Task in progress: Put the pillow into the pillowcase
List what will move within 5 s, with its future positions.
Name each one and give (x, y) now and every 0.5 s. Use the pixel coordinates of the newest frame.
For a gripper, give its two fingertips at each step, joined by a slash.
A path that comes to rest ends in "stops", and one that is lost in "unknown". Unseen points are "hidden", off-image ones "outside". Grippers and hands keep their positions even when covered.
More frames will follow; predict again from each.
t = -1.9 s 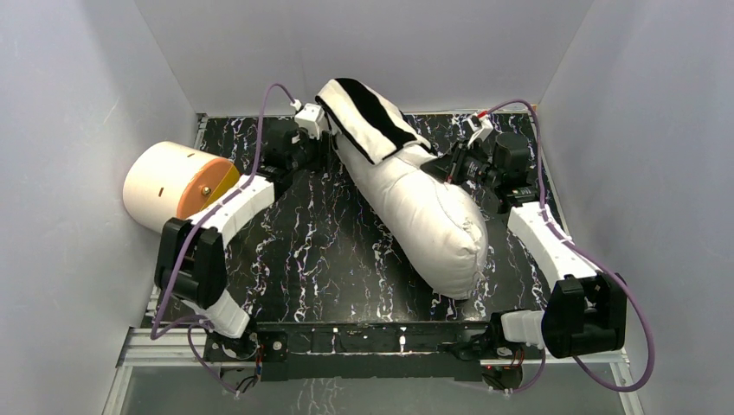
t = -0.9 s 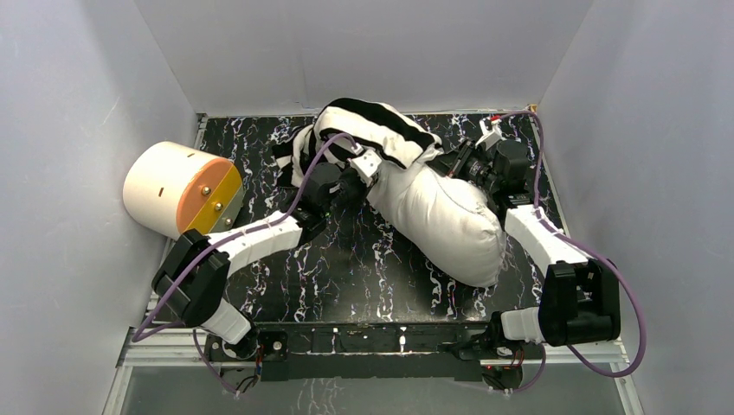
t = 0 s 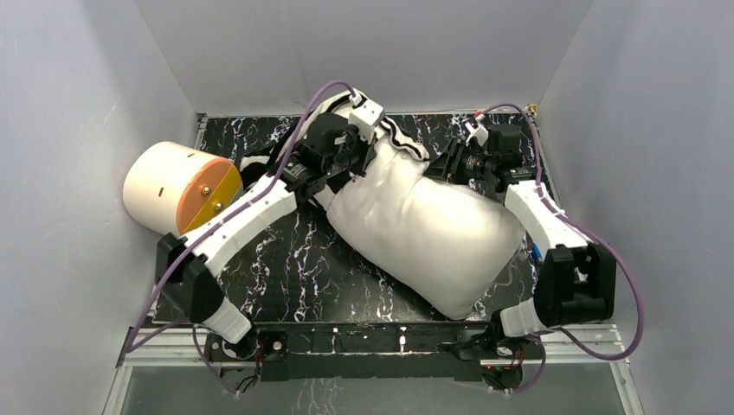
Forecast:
white pillow: (416, 217) (422, 213) (427, 212) stops
black and white striped pillowcase: (327, 147) (327, 157) (327, 160) (329, 160) (330, 157) (328, 163) (330, 162) (333, 160) (334, 158) stops
robot's left gripper: (376, 153)/(378, 154) (377, 147)/(379, 148) (390, 142)/(391, 143) (397, 138)/(398, 138) (424, 154)/(426, 155) (384, 145)/(396, 148) (343, 175)/(359, 179) (372, 166)/(374, 166) (369, 186)/(373, 186) (334, 189)/(354, 191) (347, 192)/(349, 192)
robot's right gripper: (420, 172)/(428, 176) (436, 135)/(454, 139) (433, 137)/(451, 139) (414, 147)/(428, 145) (405, 154)/(410, 156) (411, 148)/(425, 150) (399, 159)/(403, 159) (370, 170)/(370, 170) (369, 163)/(369, 163) (380, 178)/(385, 178) (367, 198)/(371, 197)

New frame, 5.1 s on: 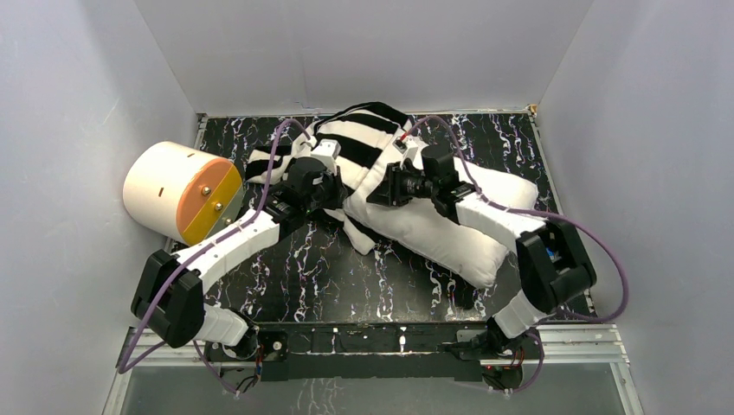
white pillow: (430, 207) (427, 206) (427, 206) (425, 204) (423, 202) (422, 199) (421, 197) (418, 194) (411, 191) (406, 189) (404, 189)
black and white striped pillowcase: (336, 155) (336, 154) (336, 154) (334, 153) (332, 152) (330, 152) (330, 154) (329, 154) (326, 150) stops
robot's left gripper: (346, 192)/(348, 192) (348, 188)/(359, 190) (341, 184)/(348, 185) (349, 190)/(351, 190) (354, 199)/(356, 199) (356, 205)/(364, 205) (330, 210)/(349, 209) (321, 226)/(339, 221) (318, 221)/(339, 214) (321, 215)/(341, 210) (340, 205)/(341, 205)
robot's right gripper: (367, 198)/(372, 197) (360, 190)/(362, 190) (358, 190)/(361, 190) (354, 187)/(356, 187) (354, 182)/(356, 182) (353, 179)/(358, 179) (372, 196)/(386, 179) (362, 220)/(369, 190) (357, 184)/(357, 184) (353, 176)/(353, 176) (352, 173)/(352, 173)

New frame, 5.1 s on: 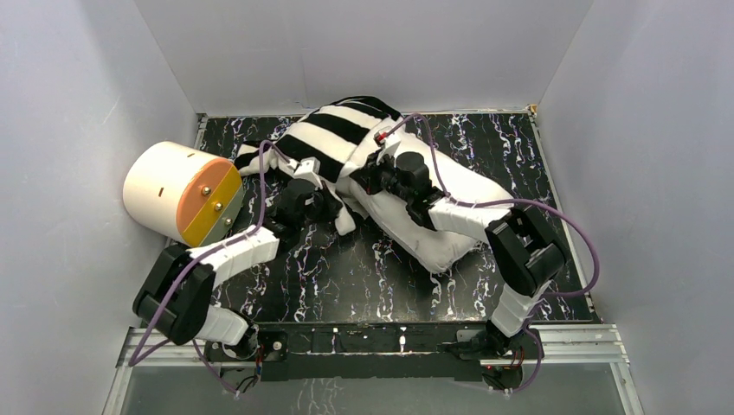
white pillow: (404, 189) (402, 189) (400, 190) (399, 190) (394, 185) (393, 195) (402, 198) (405, 201) stops
black and white striped pillowcase: (323, 144) (324, 144) (324, 143) (323, 142) (311, 146) (308, 155) (309, 158) (309, 159) (310, 154) (312, 153) (303, 156)
robot's left gripper: (341, 204)/(343, 203) (373, 247)/(375, 248) (311, 212)/(334, 208) (330, 214)/(335, 213) (360, 220)/(362, 221) (348, 239)/(362, 242) (328, 165)/(354, 167) (338, 140)/(350, 142) (386, 154)/(388, 154) (367, 172)/(375, 173) (356, 121)/(381, 124)
robot's right gripper: (352, 172)/(352, 172) (347, 170)/(347, 170) (350, 174)/(350, 174) (350, 174)/(350, 174) (348, 152)/(348, 152) (342, 189)/(351, 184) (378, 156)/(386, 152) (373, 166)/(378, 165) (369, 166)/(371, 165) (369, 170)/(378, 169) (392, 126)/(409, 120)

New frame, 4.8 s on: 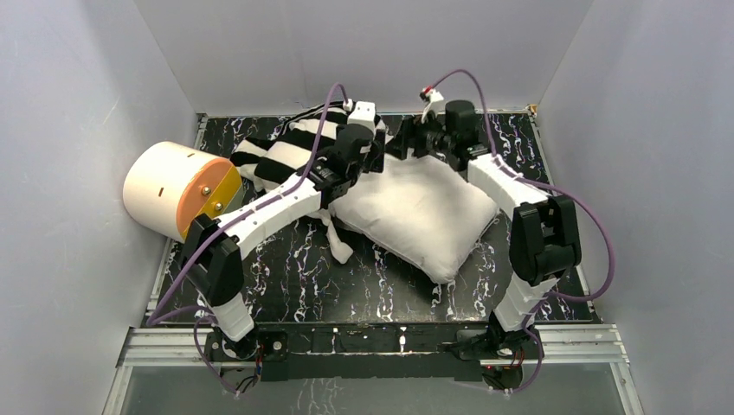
white pillow: (407, 205) (407, 205) (409, 214) (410, 222) (410, 228) (407, 226) (402, 198) (384, 141) (390, 132) (397, 126) (399, 125)
black and white striped pillowcase: (304, 156) (301, 156) (313, 146) (323, 141) (326, 152) (333, 152) (324, 147) (302, 136) (304, 138) (306, 148) (306, 151)
robot's left gripper: (357, 150)/(378, 153) (355, 125)/(378, 130) (382, 130)/(385, 131) (405, 155)/(408, 156) (395, 164)/(419, 174) (416, 209)/(439, 233) (408, 157)/(411, 158) (373, 98)/(376, 99) (373, 86)/(376, 87) (370, 74)/(373, 75) (369, 77)/(373, 78)
robot's right gripper: (383, 149)/(400, 144) (389, 140)/(401, 137) (385, 159)/(385, 159) (388, 162)/(388, 162) (408, 157)/(423, 162) (447, 145)/(468, 153) (468, 133)/(486, 142) (468, 151)/(480, 161) (419, 174)/(428, 185) (379, 168)/(387, 181) (374, 175)/(374, 175)

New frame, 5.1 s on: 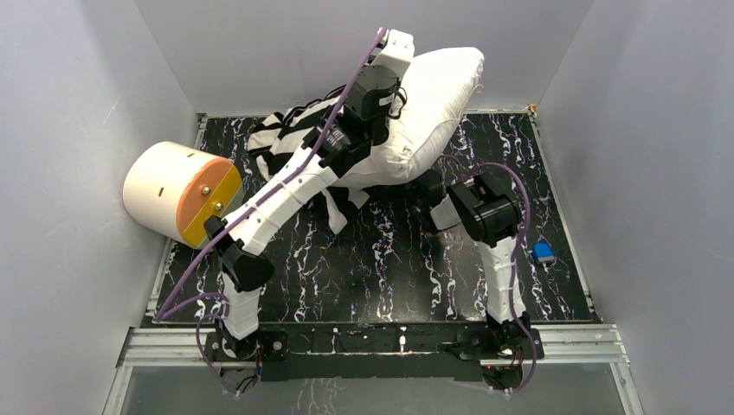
white pillow: (399, 125) (395, 112) (392, 94) (396, 97) (405, 117) (420, 143) (418, 153) (415, 150) (416, 149) (416, 147) (417, 134)
black and white striped pillowcase: (306, 151) (327, 155) (351, 159) (355, 160) (346, 164) (336, 169) (339, 171) stops
robot's left gripper: (370, 76)/(373, 77) (366, 86)/(370, 87) (333, 79)/(336, 79) (317, 72)/(320, 72) (341, 81)/(345, 82) (388, 130)/(414, 141) (359, 133)/(387, 137) (325, 121)/(346, 122) (308, 139)/(327, 138) (314, 133)/(335, 132) (322, 141)/(337, 142)
robot's right gripper: (372, 175)/(372, 175) (408, 153)/(408, 153) (421, 129)/(421, 129) (397, 110)/(397, 110) (403, 134)/(403, 134) (415, 174)/(415, 174) stops

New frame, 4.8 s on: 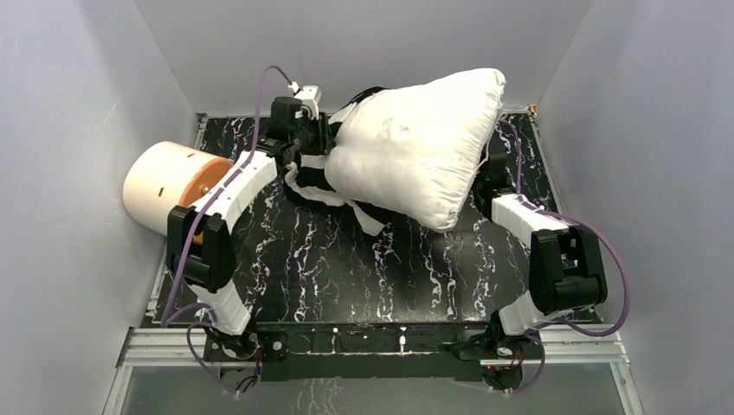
white pillow: (416, 147) (419, 114) (421, 81) (427, 69) (434, 103) (444, 120) (437, 149) (431, 167) (436, 170) (437, 182) (432, 195)
black and white striped pillowcase: (342, 171) (345, 164) (349, 157) (352, 162) (335, 179) (330, 164) (331, 171) (329, 186) (332, 181) (336, 171) (335, 161)
robot's left gripper: (325, 143)/(335, 144) (363, 121)/(366, 121) (364, 115)/(366, 114) (372, 89)/(375, 89) (368, 112)/(370, 113) (403, 82)/(405, 83) (370, 155)/(385, 165) (355, 156)/(375, 162) (383, 160)/(385, 160) (384, 161)/(398, 163) (337, 193)/(358, 196)
robot's right gripper: (413, 173)/(413, 173) (412, 164)/(412, 164) (435, 107)/(435, 107) (413, 110)/(413, 110) (404, 174)/(404, 174) (399, 148)/(399, 148) (392, 204)/(414, 198) (396, 182)/(416, 158) (403, 190)/(403, 190) (389, 190)/(389, 190) (375, 176)/(375, 176)

